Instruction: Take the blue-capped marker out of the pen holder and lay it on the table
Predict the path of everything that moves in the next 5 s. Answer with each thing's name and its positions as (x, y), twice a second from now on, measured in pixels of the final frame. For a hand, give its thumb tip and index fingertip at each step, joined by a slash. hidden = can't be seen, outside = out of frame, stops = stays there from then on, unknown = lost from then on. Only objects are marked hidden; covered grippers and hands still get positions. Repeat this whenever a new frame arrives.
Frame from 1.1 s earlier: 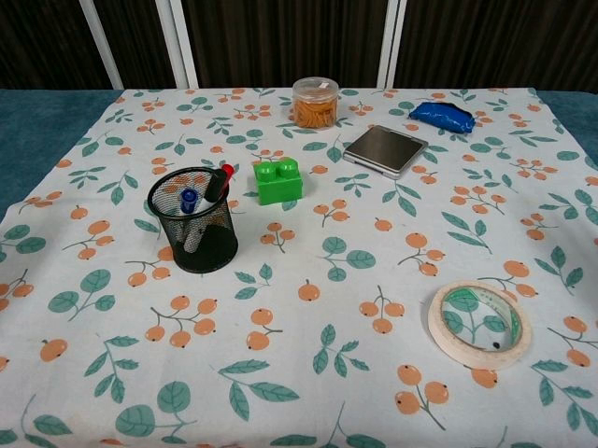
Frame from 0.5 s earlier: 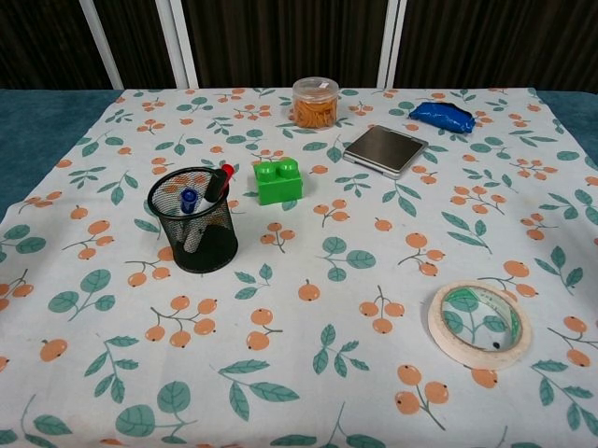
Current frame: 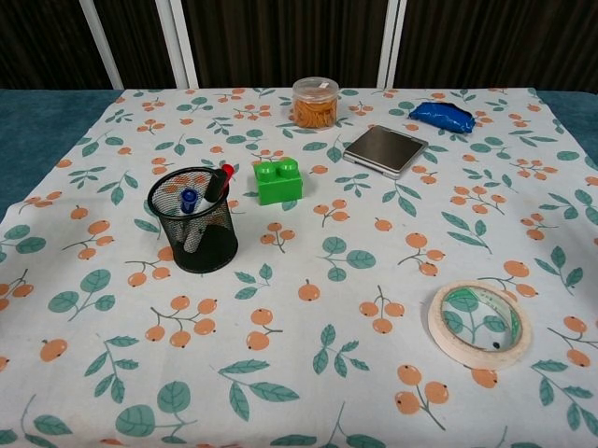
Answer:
blue-capped white marker: (186, 217) (186, 217) (186, 217) (186, 217) (186, 217) (186, 217) (186, 217) (186, 218) (188, 218) (188, 210) (148, 140)
five-fingered robot hand: outside outside (67, 189)/(97, 142) (128, 208)/(147, 172) (163, 205)/(177, 179) (172, 205)/(183, 181) (183, 210)/(192, 186) (188, 212)/(195, 190) (189, 213)/(197, 193) (186, 204)/(195, 185) (135, 131)/(143, 108)

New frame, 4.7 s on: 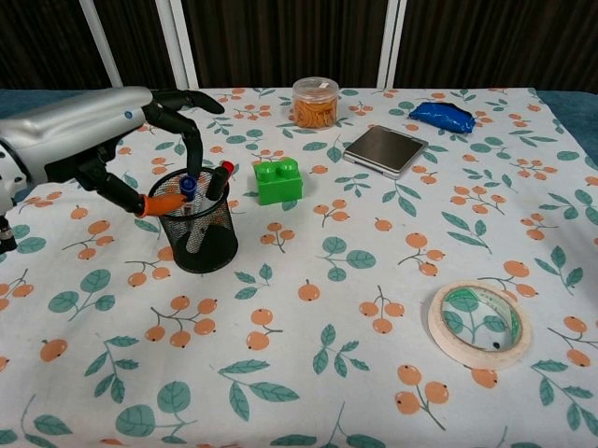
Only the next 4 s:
blue-capped white marker: (189, 204) (127, 108) (60, 90) (64, 130) (119, 159) (141, 216) (144, 253) stops
five-fingered robot hand: (184, 199)/(193, 180) (110, 97)/(118, 71) (35, 75)/(38, 48) (40, 114)/(44, 92) (101, 145)/(108, 128) (108, 176)/(124, 155) (39, 158)/(69, 119) outside outside

